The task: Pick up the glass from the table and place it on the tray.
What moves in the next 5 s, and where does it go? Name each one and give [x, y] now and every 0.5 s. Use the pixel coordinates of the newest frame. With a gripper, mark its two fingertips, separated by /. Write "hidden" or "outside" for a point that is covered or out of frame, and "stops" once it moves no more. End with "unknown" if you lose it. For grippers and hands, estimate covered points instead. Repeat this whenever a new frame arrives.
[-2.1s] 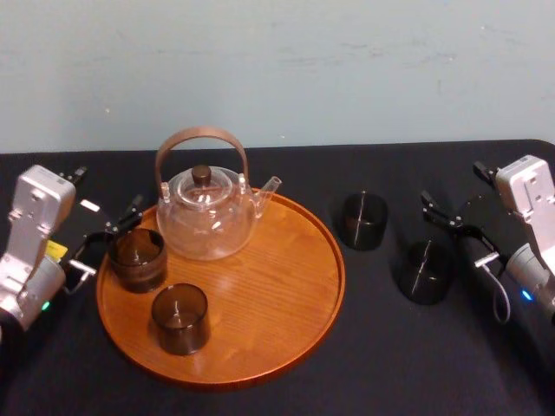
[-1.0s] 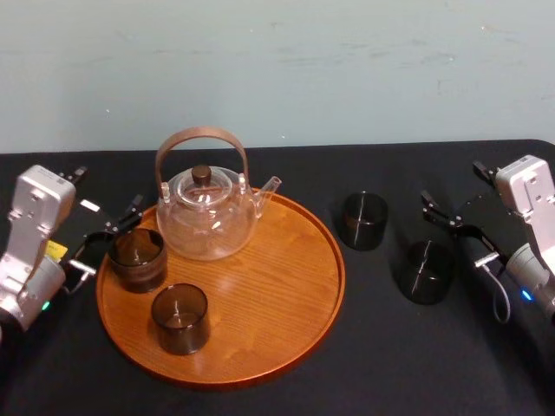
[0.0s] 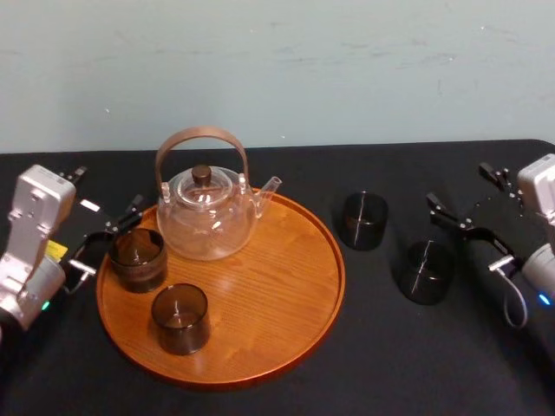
dark tinted glass: [427, 272] [427, 272] [427, 272] [427, 272] [427, 272] [427, 272] [427, 272] [427, 272] [426, 272] [425, 272] [409, 270]
robot's right gripper: [432, 193]/[481, 166] [445, 210]/[494, 182] [442, 247]/[488, 217] [438, 277]/[481, 245] [435, 285]/[479, 257] [425, 285]/[467, 259] [418, 276]/[459, 251] [407, 274]/[448, 249] [406, 275]/[446, 250] [408, 273]/[444, 250] [405, 269]/[441, 245]

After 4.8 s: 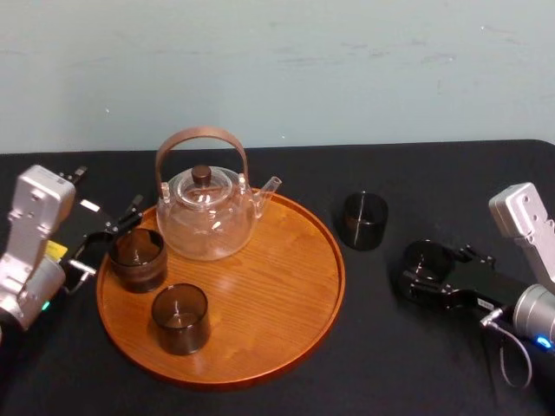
dark tinted glass: [426, 271] [383, 269] [340, 266] [304, 273] [283, 294] [281, 305] stops
robot's right gripper: [408, 273]/[444, 250] [385, 258]/[419, 232] [331, 260]/[362, 228] [282, 280]/[310, 243] [266, 304]/[291, 266] [264, 315]/[289, 278] [268, 316]/[293, 278] [268, 319]/[296, 278] [268, 318]/[296, 277] [299, 313]/[327, 272] [355, 301]/[384, 261]

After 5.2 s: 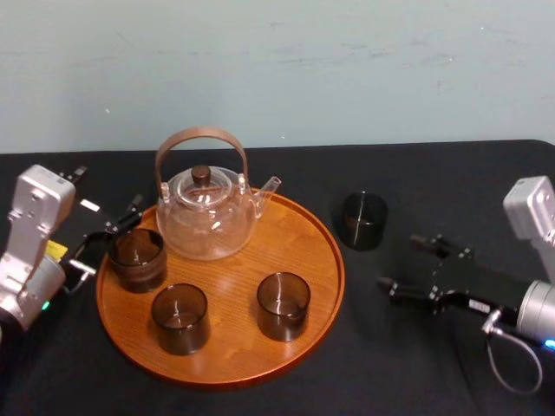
dark tinted glass: [363, 221] [363, 221] [363, 221] [363, 221] [363, 221] [363, 221] [363, 221] [363, 221] [365, 219] [365, 212] [340, 197]
robot's right gripper: [378, 275]/[412, 241] [395, 241]/[436, 219] [380, 239]/[421, 218] [367, 226]/[407, 206] [354, 224]/[394, 204] [351, 219]/[390, 199] [345, 219]/[384, 198] [346, 219]/[383, 199] [347, 218]/[382, 199] [353, 211]/[388, 191] [323, 193]/[357, 168]

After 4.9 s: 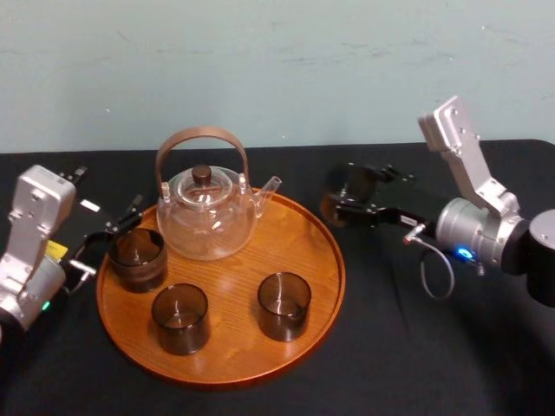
dark tinted glass: [349, 195] [304, 203] [292, 216] [295, 228] [297, 236] stops
robot's right gripper: [334, 195]/[367, 171] [287, 203]/[319, 176] [276, 218]/[307, 192] [279, 229]/[309, 204] [281, 237]/[311, 211] [280, 237]/[312, 210] [279, 237]/[313, 209] [290, 237]/[323, 208] [324, 245]/[355, 212] [369, 205]/[410, 179] [387, 188]/[434, 170]

